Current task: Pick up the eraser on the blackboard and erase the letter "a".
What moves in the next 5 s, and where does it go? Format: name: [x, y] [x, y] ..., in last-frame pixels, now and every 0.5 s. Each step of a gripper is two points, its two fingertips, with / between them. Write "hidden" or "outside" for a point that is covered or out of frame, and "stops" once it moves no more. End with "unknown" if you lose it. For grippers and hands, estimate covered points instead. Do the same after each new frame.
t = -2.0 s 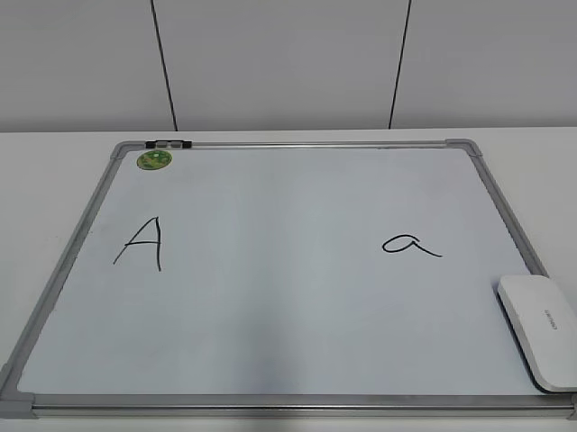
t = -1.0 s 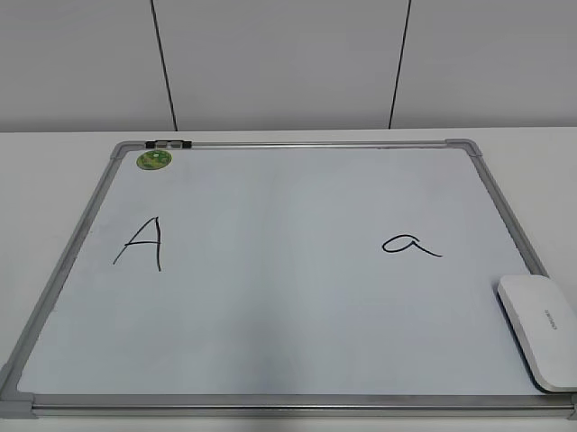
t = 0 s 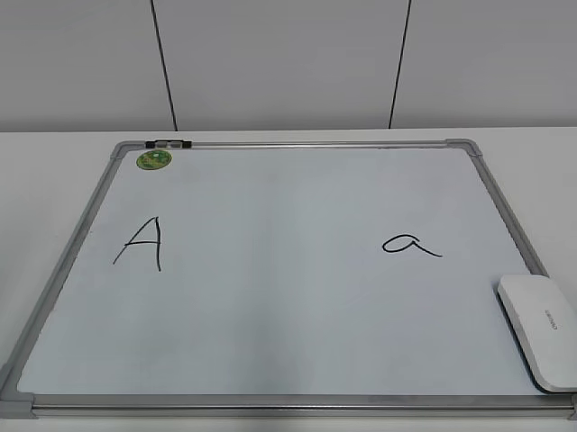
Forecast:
robot's left gripper: outside outside outside/[57, 177] [50, 197]/[98, 198] [66, 210]/[103, 206] [79, 216]/[112, 212] [86, 221]/[113, 217] [90, 220]/[112, 217] [92, 220]/[111, 217] [94, 225]/[113, 222] [100, 228]/[111, 226]

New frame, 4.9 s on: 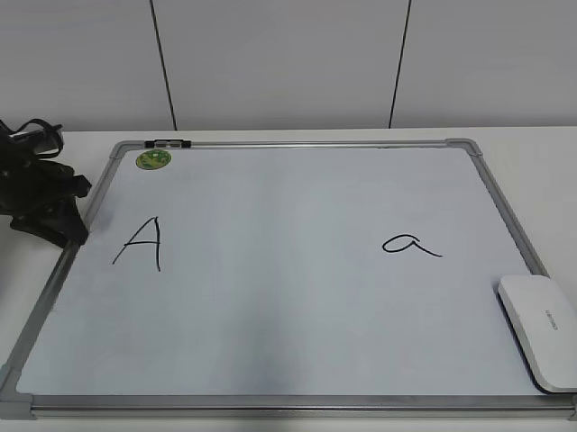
white eraser: [545, 331] [545, 331] [545, 331] [545, 331] [545, 331] [545, 331] [545, 331] [545, 331] [545, 331] [545, 331] [543, 303]
robot's right gripper: outside outside outside outside outside [571, 325]/outside [538, 322]/outside [522, 334]/outside [521, 336]/[575, 332] [523, 336]/[573, 332] [523, 328]/[572, 325]

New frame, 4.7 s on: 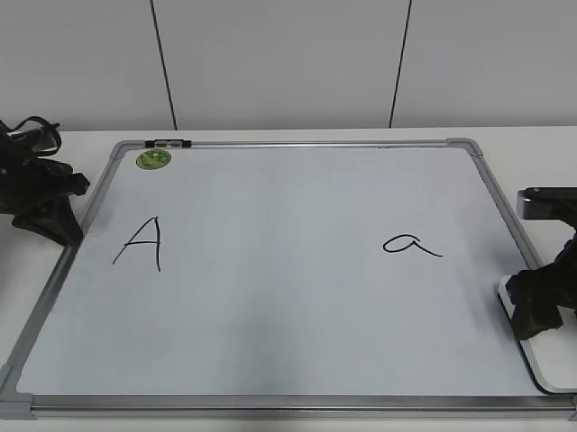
white eraser: [545, 331] [541, 281] [532, 232] [497, 235] [462, 239] [432, 242] [377, 254] [389, 249] [431, 233] [471, 206] [500, 193]
robot's right gripper: [523, 336]/[573, 332] [523, 315]/[573, 312] [507, 230]/[556, 226] [441, 221]/[481, 214] [434, 236]/[471, 229] [411, 243]/[446, 230] [353, 260]/[385, 241] [368, 250]/[402, 236] [408, 238]/[444, 228] [441, 196]/[481, 184] [493, 191]/[539, 185]

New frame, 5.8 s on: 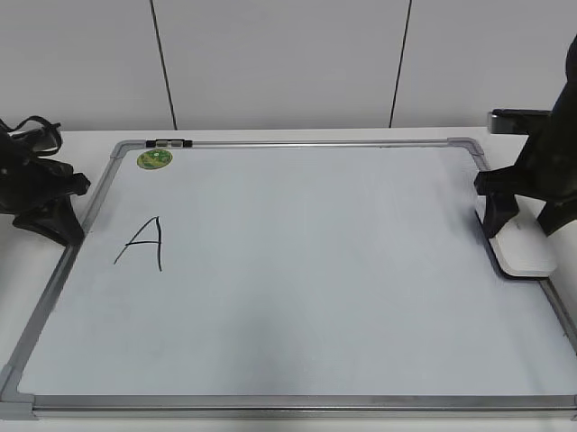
robot's left gripper: [104, 228]/[107, 227] [104, 228]/[107, 227] [99, 229]/[110, 227] [67, 198]/[102, 194] [33, 132]/[74, 126] outside/[32, 48] outside outside stops
robot's right gripper: [493, 231]/[537, 231] [486, 233]/[531, 233] [488, 202]/[539, 202] [501, 158]/[552, 158] [554, 70]/outside outside outside stops

